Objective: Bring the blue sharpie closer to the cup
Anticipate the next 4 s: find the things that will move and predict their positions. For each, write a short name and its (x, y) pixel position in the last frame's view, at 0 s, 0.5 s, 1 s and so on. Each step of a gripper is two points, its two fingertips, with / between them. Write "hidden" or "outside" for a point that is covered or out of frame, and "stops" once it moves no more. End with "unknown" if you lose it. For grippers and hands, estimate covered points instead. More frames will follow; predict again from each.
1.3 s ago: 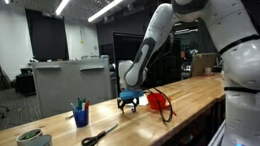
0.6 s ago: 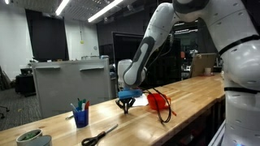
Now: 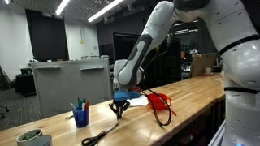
blue-capped Sharpie marker: (119, 114) (115, 117) stops
gripper: (120, 117)/(118, 118) (115, 122)/(113, 122) (116, 122)/(110, 124) (119, 121)/(107, 125) (118, 119)/(106, 124) (118, 119)/(105, 124) (118, 105)/(107, 111) (129, 87)/(117, 91) (128, 79)/(117, 80)

